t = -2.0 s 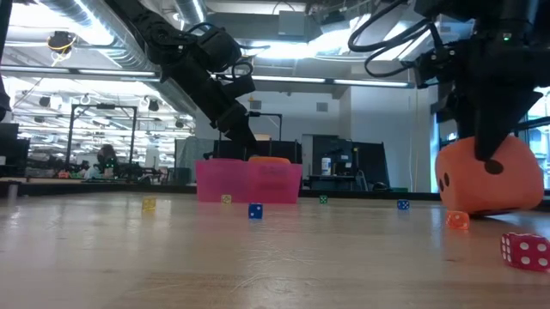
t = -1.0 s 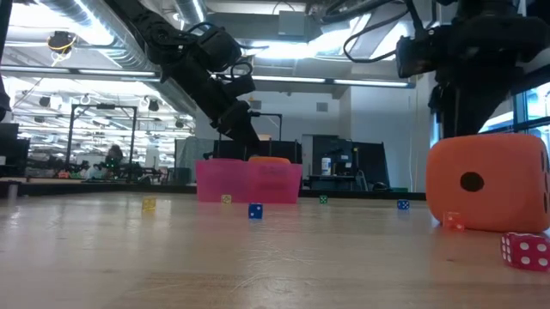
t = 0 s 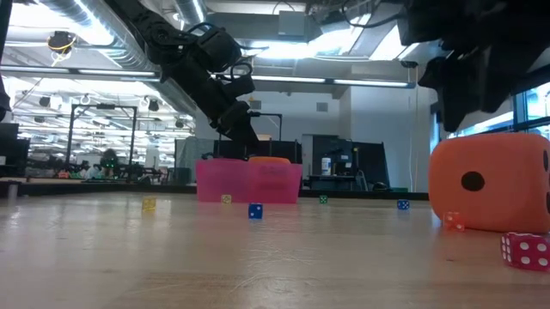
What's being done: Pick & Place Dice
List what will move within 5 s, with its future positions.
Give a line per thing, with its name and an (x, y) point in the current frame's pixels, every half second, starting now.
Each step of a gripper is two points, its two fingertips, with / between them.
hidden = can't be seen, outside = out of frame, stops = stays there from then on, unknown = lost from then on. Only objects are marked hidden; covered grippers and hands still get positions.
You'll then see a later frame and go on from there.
robot's right gripper: (487, 113)/(451, 131) (477, 105)/(432, 125) (511, 100)/(437, 117) outside/(449, 118) (543, 125)/(447, 130) (537, 127)/(445, 135) (548, 129)/(450, 140) (548, 137)/(447, 145) outside/(448, 139) (548, 129)/(447, 141) outside/(447, 141)

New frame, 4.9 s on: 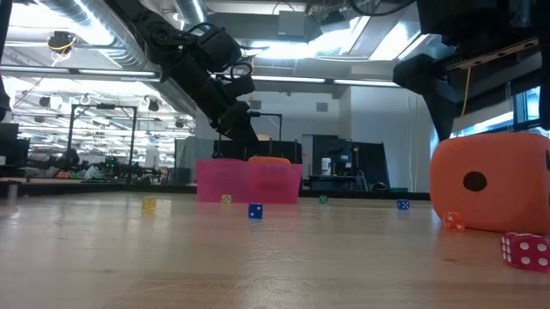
robot's right gripper: (547, 128)/(445, 141) outside/(447, 141) (548, 126)/(446, 141) outside/(449, 148) (548, 138)/(446, 149) (544, 141)/(440, 149) outside/(447, 142) (544, 134)/(442, 144) (548, 135)/(445, 147) (546, 142)/(444, 153) outside/(449, 168)

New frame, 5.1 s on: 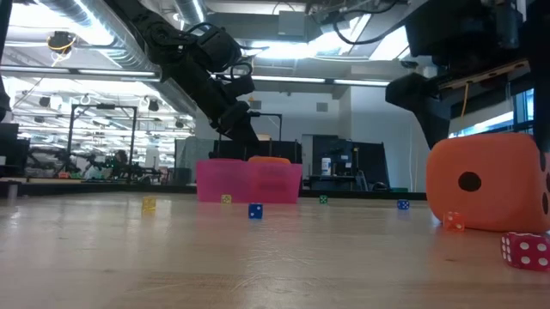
large orange foam die: (490, 182) (493, 182) (478, 151) (424, 131) (345, 121) (331, 134) (310, 129) (281, 103) (274, 88) (272, 77) (280, 82)
small translucent orange die: (454, 221) (454, 221) (444, 222) (439, 222) stops
robot's left gripper: (250, 145)/(259, 148) (250, 144)/(259, 148) (250, 144)/(259, 148) (250, 144)/(260, 148) (253, 124)/(267, 120) (239, 95)/(248, 86) (243, 97)/(234, 83) (252, 67)/(234, 54) (253, 45)/(225, 63) (253, 39)/(225, 68) (255, 29)/(218, 49)
robot's right gripper: outside/(449, 169) outside/(451, 179) (499, 132)/(427, 150) (431, 86)/(379, 106) (348, 107)/(331, 111) (341, 144)/(328, 144) (312, 112)/(299, 121) (283, 81)/(280, 100) (273, 68)/(276, 96) (273, 39)/(272, 87) (285, 36)/(275, 84)

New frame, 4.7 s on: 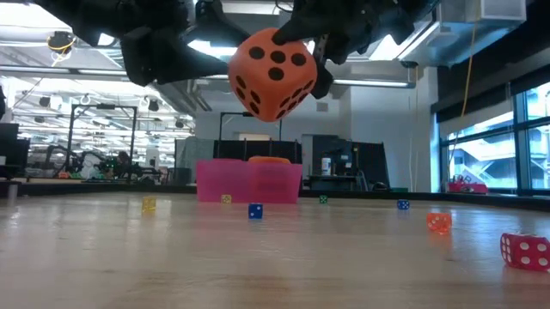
large orange foam die: (272, 74) (285, 88) (297, 101) (289, 95) (283, 90) (281, 88) (280, 87) (280, 86) (279, 86) (276, 84) (273, 80)
robot's left gripper: (252, 38)/(223, 64) (256, 22)/(217, 38) (259, 36)/(237, 48) (258, 61)/(246, 55) (261, 78)/(258, 71) (262, 73)/(260, 59) (264, 70)/(257, 62) (262, 73)/(259, 67) (262, 73)/(260, 67) (260, 78)/(258, 72) (262, 77)/(259, 74)
robot's right gripper: (276, 39)/(271, 86) (287, 48)/(279, 87) (296, 80)/(291, 99) (289, 80)/(287, 85) (283, 72)/(280, 80) (280, 70)/(278, 77) (281, 71)/(278, 77) (279, 69)/(280, 79) (277, 70)/(280, 78) (274, 66)/(277, 74) (270, 65)/(274, 72)

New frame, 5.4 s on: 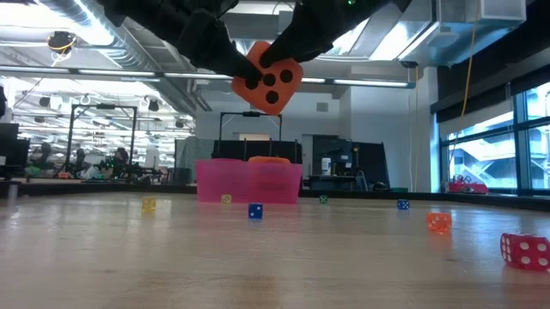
large orange foam die: (267, 77) (268, 77) (268, 78) (268, 77) (269, 69) (273, 63) (274, 63) (266, 75) (236, 117) (235, 117) (233, 120)
robot's left gripper: (262, 77)/(258, 75) (261, 80)/(260, 74) (261, 80)/(259, 75) (256, 87)/(255, 83) (255, 88)/(255, 84) (252, 93)/(252, 88) (251, 93)/(252, 89) (248, 98)/(249, 91) (230, 115)/(231, 113) (233, 100)/(237, 103) (225, 119)/(227, 120)
robot's right gripper: (262, 60)/(265, 67) (262, 59)/(264, 66) (262, 60)/(264, 66) (263, 61)/(265, 68) (267, 50)/(267, 59) (272, 41)/(272, 53) (274, 42)/(274, 55) (276, 44)/(275, 56) (284, 52)/(281, 63) (295, 64)/(294, 78) (303, 75)/(304, 87)

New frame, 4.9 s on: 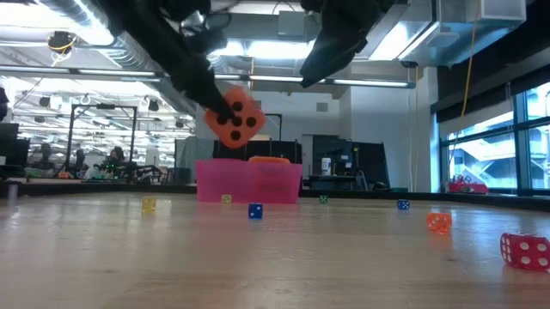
large orange foam die: (235, 118) (224, 131) (221, 152) (219, 155) (218, 159) (217, 161) (221, 159) (224, 161) (224, 167) (225, 171) (225, 175)
robot's left gripper: (229, 113)/(230, 115) (218, 130)/(221, 129) (216, 149)/(215, 150) (214, 157)/(214, 162) (214, 157)/(215, 161) (212, 157)/(215, 162) (216, 155)/(220, 159) (221, 151)/(225, 156) (226, 146)/(230, 151) (232, 143)/(234, 149) (238, 133)/(241, 143)
robot's right gripper: (303, 75)/(304, 87) (302, 75)/(303, 86) (291, 82)/(290, 93) (271, 111)/(282, 108) (249, 100)/(254, 101) (239, 108)/(240, 109) (222, 122)/(223, 122) (231, 136)/(231, 136) (237, 144)/(237, 144) (222, 120)/(223, 120) (233, 148)/(233, 148)

